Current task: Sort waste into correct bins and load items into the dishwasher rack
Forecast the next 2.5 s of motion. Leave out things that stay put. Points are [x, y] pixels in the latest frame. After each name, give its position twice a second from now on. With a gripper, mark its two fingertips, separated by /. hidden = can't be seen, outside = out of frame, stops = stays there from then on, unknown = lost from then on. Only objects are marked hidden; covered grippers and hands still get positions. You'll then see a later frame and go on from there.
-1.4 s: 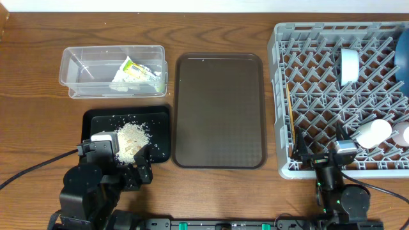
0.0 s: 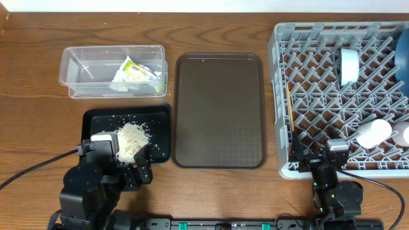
robot's left gripper: [112, 147]/[149, 146] [109, 152]/[144, 149] [115, 139]/[147, 136] [116, 130]/[150, 130] stops

